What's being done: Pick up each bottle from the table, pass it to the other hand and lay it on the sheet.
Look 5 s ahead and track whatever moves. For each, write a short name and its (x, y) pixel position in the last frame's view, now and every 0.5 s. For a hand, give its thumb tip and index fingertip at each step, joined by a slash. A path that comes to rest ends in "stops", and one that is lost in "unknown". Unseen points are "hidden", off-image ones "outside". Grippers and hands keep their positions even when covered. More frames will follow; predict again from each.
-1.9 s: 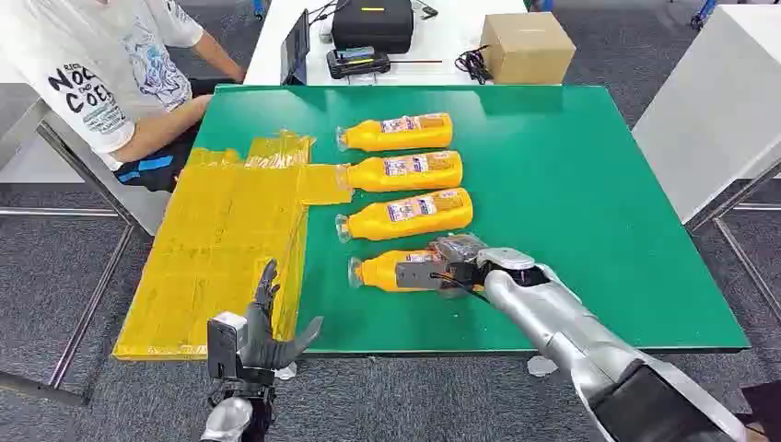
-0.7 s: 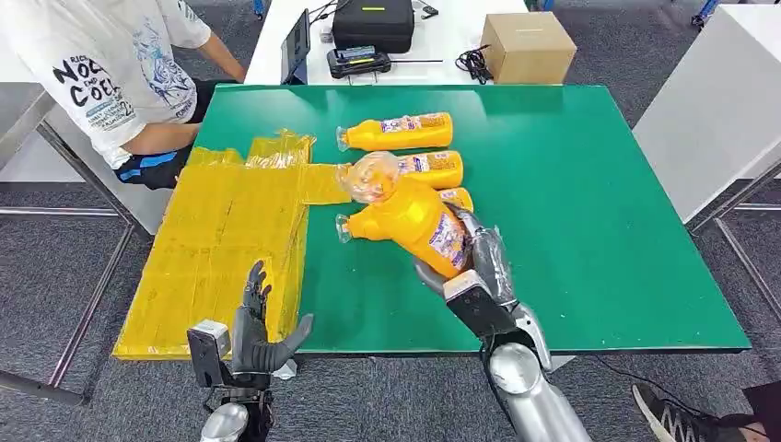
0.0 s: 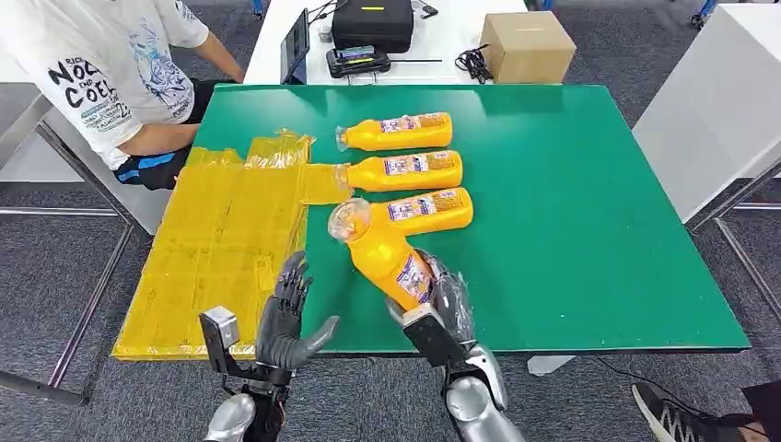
orange detergent bottle: (392, 263) (365, 265) (324, 293) (309, 305) (305, 309) (304, 312) (306, 317) (307, 322) (288, 306) (255, 265) (244, 242)
left robot hand: (337, 317)/(301, 253) (345, 322)/(311, 254) (347, 324)/(313, 257) (342, 324)/(311, 260) (330, 324)/(312, 274) (326, 323)/(312, 278) (325, 324)/(313, 279) (323, 325)/(312, 280) (310, 305)/(290, 265) (285, 271)/(255, 225) (269, 261)/(249, 202)
right robot hand: (389, 302)/(416, 250) (367, 306)/(393, 255) (336, 333)/(352, 283) (326, 342)/(336, 292) (322, 346)/(325, 289) (323, 345)/(323, 288) (333, 340)/(332, 277) (351, 328)/(347, 257) (376, 318)/(369, 242) (407, 309)/(400, 222) (413, 302)/(406, 210)

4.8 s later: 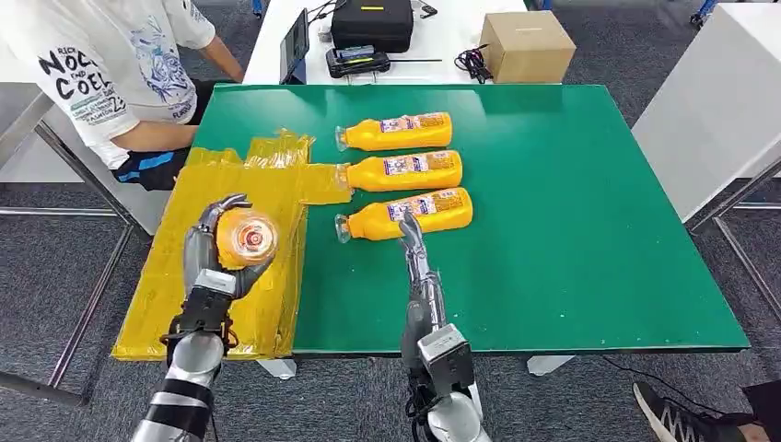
orange detergent bottle: (245, 239) (242, 246) (239, 253) (226, 258) (214, 263) (218, 263) (222, 265) stops
orange detergent bottle: (408, 215) (408, 215) (408, 215) (408, 215) (408, 215) (408, 215) (408, 215) (410, 217) (428, 264) (430, 281) (427, 286)
left robot hand: (271, 259)/(245, 197) (267, 265)/(254, 211) (262, 271)/(264, 225) (255, 277)/(256, 233) (248, 283)/(250, 242) (259, 280)/(257, 231) (272, 289)/(269, 226) (271, 280)/(262, 224) (259, 255)/(213, 199) (257, 258)/(206, 206) (260, 271)/(211, 223)
right robot hand: (411, 304)/(404, 214) (416, 299)/(408, 205) (421, 293)/(412, 195) (420, 293)/(409, 193) (415, 293)/(400, 199) (411, 294)/(395, 203) (403, 292)/(385, 208) (396, 291)/(375, 213) (392, 291)/(372, 217) (370, 306)/(375, 230) (359, 326)/(385, 248)
human hand on the left: outside outside outside outside outside outside (185, 78)/(189, 88) (314, 167)/(327, 181) (367, 247)/(378, 266) (341, 222)/(356, 239) (286, 195)/(301, 209)

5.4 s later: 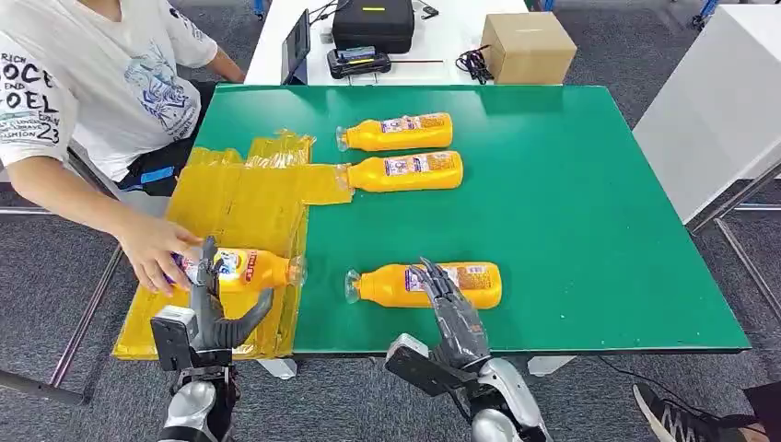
orange detergent bottle: (226, 269) (237, 149) (238, 142) stops
orange detergent bottle: (427, 286) (427, 286) (427, 286) (427, 286) (427, 286) (426, 283) (424, 273) (390, 259) (446, 214) (423, 239) (369, 255)
left robot hand: (270, 291)/(211, 238) (274, 294)/(218, 239) (281, 294)/(226, 239) (287, 294)/(234, 239) (291, 292)/(241, 239) (296, 292)/(247, 238) (300, 292)/(255, 238) (298, 301)/(249, 247) (296, 298)/(249, 244) (318, 294)/(283, 232) (339, 298)/(309, 232)
right robot hand: (398, 341)/(410, 265) (414, 314)/(423, 253) (426, 314)/(428, 249) (435, 314)/(431, 246) (441, 312)/(432, 245) (444, 310)/(432, 245) (442, 302)/(430, 249) (404, 292)/(414, 241) (437, 263)/(477, 208) (417, 284)/(454, 232) (373, 302)/(400, 247)
human hand on the left: (199, 241)/(198, 259) (212, 134)/(209, 148) outside outside (171, 99)/(176, 117) (182, 150)/(186, 167) stops

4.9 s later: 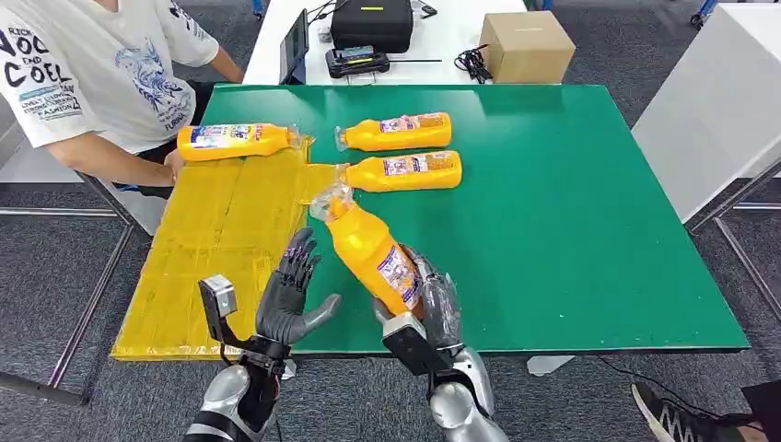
orange detergent bottle: (372, 254) (349, 263) (312, 288) (312, 292) (312, 296) (305, 293) (272, 263) (238, 232) (206, 226) (189, 235) (195, 258)
orange detergent bottle: (403, 172) (403, 172) (403, 172) (403, 172) (403, 172) (404, 177) (412, 200) (420, 224) (420, 260) (419, 284) (419, 284)
left robot hand: (338, 297)/(307, 230) (344, 309)/(316, 247) (340, 303)/(314, 238) (337, 302)/(315, 244) (333, 301)/(317, 250) (325, 296)/(311, 249) (295, 272)/(273, 220) (265, 249)/(236, 191) (238, 248)/(230, 191) (225, 259)/(233, 206) (231, 281)/(238, 232)
right robot hand: (376, 300)/(404, 247) (358, 310)/(377, 250) (328, 333)/(340, 271) (333, 332)/(342, 268) (337, 332)/(344, 266) (346, 327)/(350, 258) (372, 308)/(375, 232) (397, 288)/(400, 206) (400, 284)/(396, 194) (397, 285)/(387, 190) (394, 285)/(382, 191)
human hand on the left: (182, 155)/(185, 172) (182, 155)/(185, 172) (182, 155)/(185, 172) (182, 155)/(185, 172) (182, 155)/(185, 172) (197, 161)/(201, 177) (275, 188)/(281, 204) (353, 216)/(361, 230) (370, 194)/(381, 209) (330, 155)/(341, 169) (227, 106)/(232, 118)

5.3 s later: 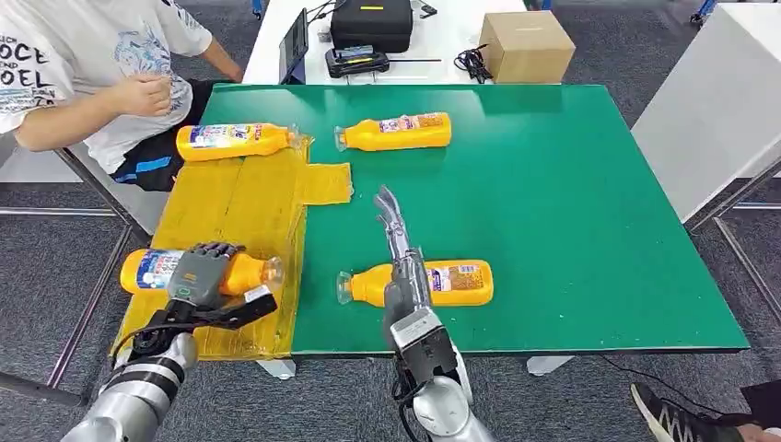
orange detergent bottle: (199, 272) (201, 270) (204, 267) (204, 267) (204, 267) (204, 267) (205, 272) (208, 279) (210, 286) stops
left robot hand: (234, 294)/(242, 248) (237, 291)/(245, 246) (239, 287)/(248, 244) (239, 287)/(248, 244) (239, 287)/(248, 244) (239, 287)/(248, 244) (242, 288)/(249, 244) (247, 288)/(250, 243) (253, 289)/(251, 242) (212, 261)/(200, 211) (171, 232)/(149, 181)
right robot hand: (392, 286)/(379, 192) (388, 286)/(373, 193) (384, 287)/(367, 194) (384, 287)/(366, 196) (383, 287)/(366, 197) (383, 287)/(366, 197) (382, 285)/(365, 197) (380, 281)/(362, 197) (378, 277)/(360, 198) (362, 283)/(368, 206) (347, 289)/(376, 215)
human hand on the left: (165, 77)/(167, 88) (158, 140)/(153, 152) (151, 204)/(139, 216) (151, 211)/(133, 227) (151, 212)/(131, 228) (150, 208)/(128, 223) (150, 211)/(128, 226) (152, 218)/(129, 235) (154, 226)/(131, 243) (149, 238)/(130, 263) (144, 250)/(129, 283)

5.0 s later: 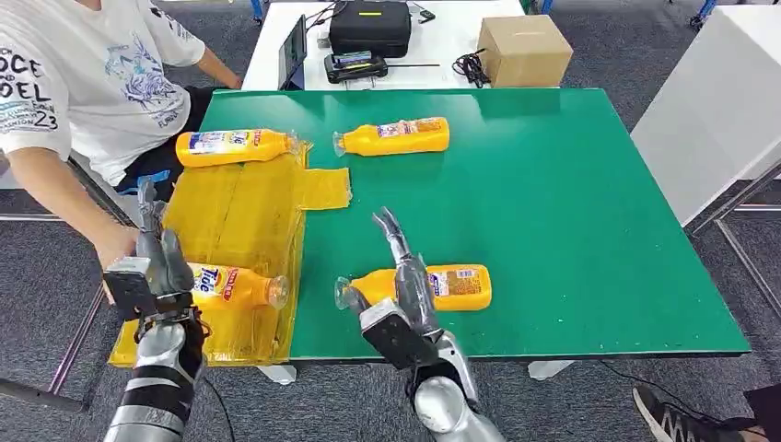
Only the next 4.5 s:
orange detergent bottle: (205, 286) (213, 248) (221, 211) (227, 181) stops
orange detergent bottle: (416, 288) (416, 285) (415, 281) (415, 278) (415, 276) (414, 275) (421, 253) (429, 226) (445, 233) (392, 251)
orange detergent bottle: (394, 138) (394, 138) (394, 138) (394, 138) (394, 138) (403, 140) (406, 139) (407, 138) (411, 240) (412, 275)
left robot hand: (171, 232)/(149, 181) (206, 250)/(172, 198) (241, 268)/(194, 216) (271, 281)/(215, 228) (277, 281)/(223, 228) (283, 279)/(230, 227) (290, 282)/(245, 230) (296, 287)/(262, 234) (316, 295)/(290, 231) (331, 301)/(307, 231)
right robot hand: (347, 289)/(376, 215) (367, 293)/(392, 222) (388, 297)/(408, 230) (408, 302)/(419, 236) (415, 304)/(414, 238) (422, 301)/(411, 247) (424, 285)/(429, 233) (425, 265)/(453, 214) (435, 272)/(473, 223) (388, 293)/(419, 240)
human hand on the left: (144, 250)/(129, 283) (155, 208)/(145, 234) (166, 165)/(162, 186) (207, 106)/(211, 123) (344, 119)/(343, 137) (379, 130)/(377, 152) (381, 130)/(380, 152) (382, 128)/(381, 151) (381, 231)/(374, 256) (355, 255)/(348, 280)

